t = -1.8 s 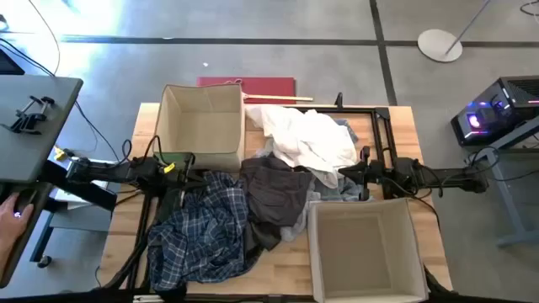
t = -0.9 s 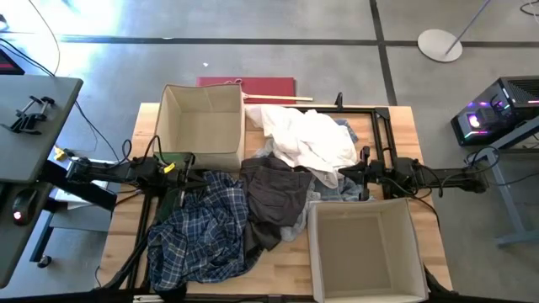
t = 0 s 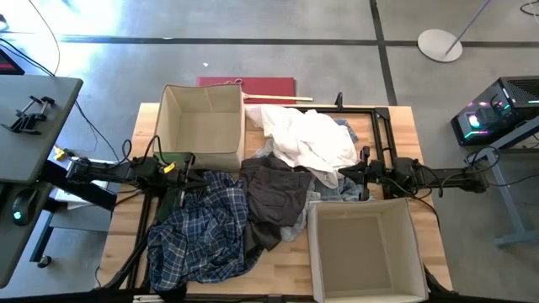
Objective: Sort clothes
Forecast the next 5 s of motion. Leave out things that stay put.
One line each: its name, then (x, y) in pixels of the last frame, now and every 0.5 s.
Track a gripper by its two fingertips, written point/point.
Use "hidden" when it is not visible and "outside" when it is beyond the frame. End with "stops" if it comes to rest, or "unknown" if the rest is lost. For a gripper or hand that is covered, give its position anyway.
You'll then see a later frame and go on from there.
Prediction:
white shirt: (307, 141) (307, 141) (307, 141) (307, 141) (307, 141) (307, 141) (305, 140) (302, 141) (305, 167) (308, 192) (324, 219)
robot's left gripper: (210, 184)/(210, 184) (203, 177)/(203, 177) (188, 168)/(188, 168) stops
robot's right gripper: (338, 170)/(338, 170) (360, 147)/(360, 147) (320, 134)/(320, 134) (315, 140)/(323, 128) (314, 146)/(323, 135) (302, 168)/(308, 156) (302, 159)/(302, 158) (330, 104)/(330, 104) outside (353, 174)/(353, 174) (380, 229)/(380, 229)

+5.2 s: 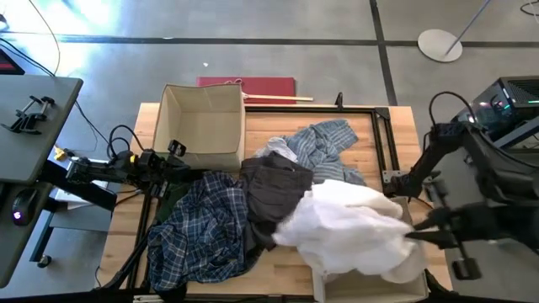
white shirt: (352, 232) (386, 246) (360, 247) (359, 251) (360, 248) (358, 248) stops
robot's left gripper: (190, 169)/(190, 169) (190, 169)/(190, 169) (191, 169)/(191, 169) (192, 165)/(192, 165) (192, 163)/(192, 163) (193, 162)/(193, 162) (193, 162)/(193, 162) (193, 162)/(193, 162) (198, 152)/(198, 152) stops
robot's right gripper: (409, 232)/(409, 232) (437, 249)/(437, 249) (364, 242)/(364, 242) (340, 240)/(340, 240) (342, 240)/(345, 234) (367, 238)/(372, 232) (353, 248)/(356, 244) (366, 237)/(368, 234) (334, 208)/(336, 202) (307, 140)/(316, 129) (314, 157)/(325, 146)

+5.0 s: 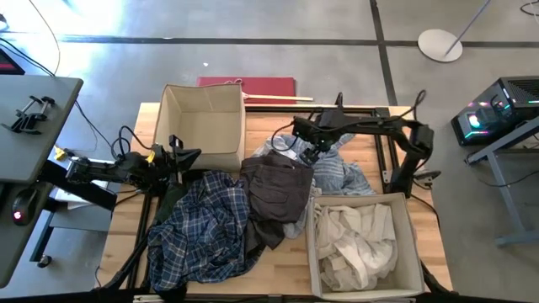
blue striped shirt: (327, 156) (327, 156) (328, 154) (364, 209) (374, 241) (355, 241) (353, 247) (355, 247) (357, 246) (360, 245) (362, 244)
robot's right gripper: (314, 157)/(325, 146) (315, 165)/(321, 159) (319, 133)/(319, 132) (401, 152)/(401, 151) (369, 180)/(369, 179) (357, 226)/(357, 225) (363, 252)/(363, 251) (372, 249)/(376, 242) (337, 246)/(339, 239) (345, 246)/(349, 241) (352, 237)/(355, 230)

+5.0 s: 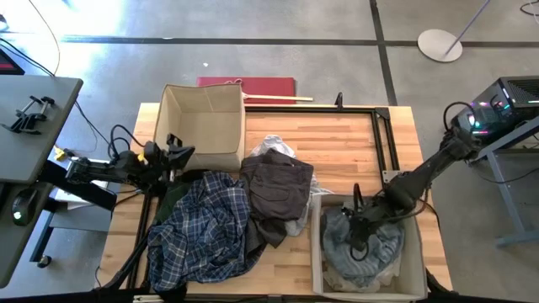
pale blue shirt: (289, 183) (289, 183) (289, 183) (289, 183) (289, 183) (289, 183) (295, 169) (302, 151) (306, 135) (293, 131) (311, 119)
robot's left gripper: (194, 150)/(194, 150) (202, 160)/(202, 160) (249, 132)/(249, 132) (283, 132)/(286, 140) (273, 131)/(278, 139) (269, 136)/(273, 142) (272, 145)/(272, 146) (291, 115)/(291, 115) (290, 93)/(290, 93) (289, 87)/(289, 87) (243, 55)/(247, 61)
robot's right gripper: (352, 237)/(355, 230) (331, 199)/(334, 190) (318, 185)/(321, 177) (332, 194)/(335, 186) (335, 198)/(338, 189) (335, 197)/(338, 188) (335, 197)/(338, 188) (330, 180)/(334, 171) (308, 137)/(318, 121) (276, 142)/(277, 134) (315, 100)/(315, 100)

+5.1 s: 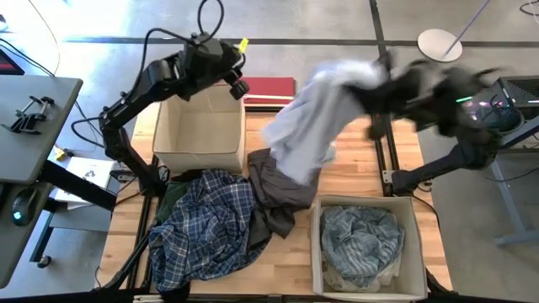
pale blue shirt: (317, 116) (340, 164) (357, 208) (362, 239) (360, 241) (359, 242) (357, 244) stops
robot's left gripper: (237, 55)/(244, 63) (226, 75)/(234, 87) (220, 79)/(228, 90) (220, 94)/(227, 107) (221, 109)/(227, 122) (222, 115)/(228, 128) (223, 120)/(229, 134) stops
robot's right gripper: (344, 80)/(344, 80) (386, 125)/(386, 125) (366, 250)/(366, 250) (365, 242)/(365, 242) (347, 247)/(348, 246) (344, 265)/(348, 256) (363, 225)/(370, 217) (353, 220)/(357, 218) (357, 221)/(362, 217) (351, 219)/(358, 211) (350, 209)/(357, 206)

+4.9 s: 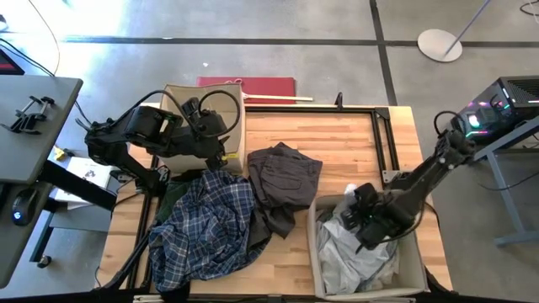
robot's right gripper: (351, 207)/(359, 204) (350, 213)/(357, 210) (346, 219)/(350, 212) (351, 191)/(357, 186) (351, 197)/(351, 196) (358, 221)/(358, 221) (355, 218)/(355, 218) (352, 217)/(352, 217) (361, 210)/(361, 210) (360, 233)/(360, 233) (356, 224)/(356, 224)

